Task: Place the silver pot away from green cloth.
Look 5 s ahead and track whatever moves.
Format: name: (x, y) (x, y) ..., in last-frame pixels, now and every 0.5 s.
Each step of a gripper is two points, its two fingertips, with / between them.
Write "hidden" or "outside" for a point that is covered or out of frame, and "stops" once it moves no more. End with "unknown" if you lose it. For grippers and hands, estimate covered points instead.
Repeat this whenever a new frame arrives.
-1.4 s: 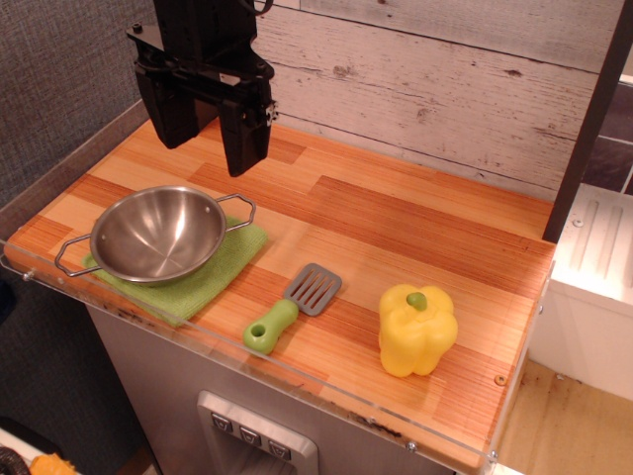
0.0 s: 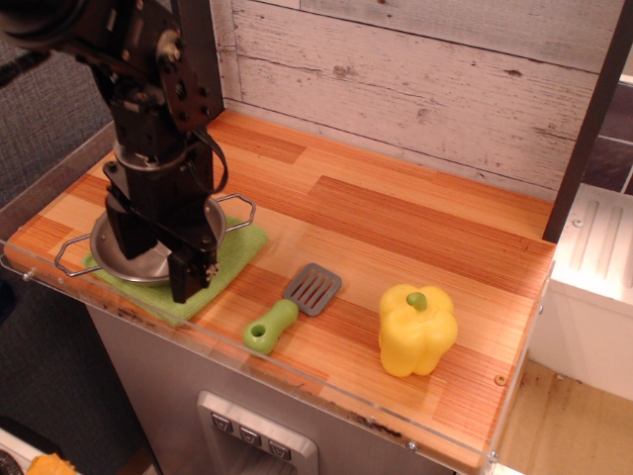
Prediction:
silver pot: (158, 236) (149, 239) (139, 243) (116, 204) (148, 166) (279, 172) (350, 192) (357, 185) (368, 187) (371, 186) (373, 185)
black robot gripper: (136, 254)/(186, 298) (147, 261)/(180, 288) (157, 267)/(174, 279) (141, 222)/(151, 228) (174, 177)/(183, 183) (306, 183)/(316, 189) (379, 207)/(389, 212) (383, 202)/(395, 209) (376, 198)/(414, 225) (276, 190)/(326, 222) (217, 185)/(273, 220)

